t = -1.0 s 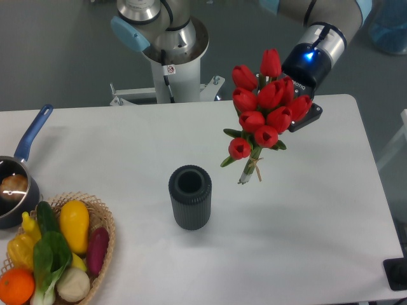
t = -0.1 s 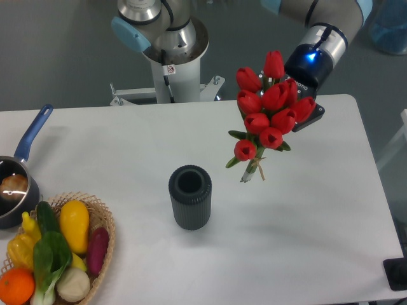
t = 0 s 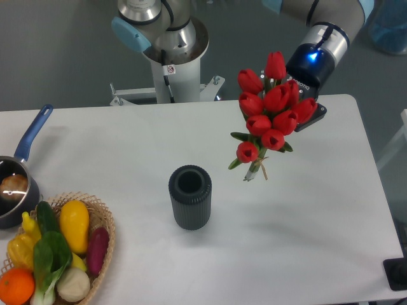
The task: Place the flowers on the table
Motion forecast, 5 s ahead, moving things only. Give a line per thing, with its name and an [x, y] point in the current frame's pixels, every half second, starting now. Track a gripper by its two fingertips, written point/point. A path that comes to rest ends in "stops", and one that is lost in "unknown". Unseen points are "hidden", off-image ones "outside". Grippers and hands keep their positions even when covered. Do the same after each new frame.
red tulip bouquet: [271, 115] [293, 119] [295, 131] [296, 141] [295, 150] [285, 151] [274, 165] [271, 167] [267, 169] [265, 170] [262, 171]
gripper: [273, 141]/[256, 132] [298, 141]/[281, 133] [301, 146]/[285, 139] [315, 147]/[299, 140] [313, 147]/[299, 140] [305, 146]/[293, 138] [294, 162]/[283, 153] [286, 167]/[275, 157] [284, 168]/[274, 158] [285, 165]/[275, 155] [280, 168]/[270, 158]

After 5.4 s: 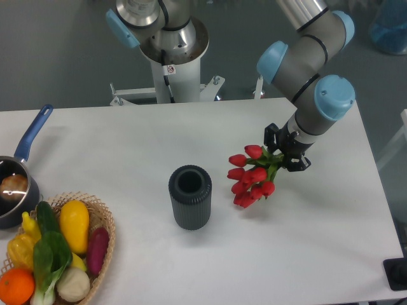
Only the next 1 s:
red tulip bouquet: [259, 172] [242, 164] [239, 165]
gripper: [279, 167]/[269, 156] [284, 170]/[266, 151] [300, 172]/[274, 148]

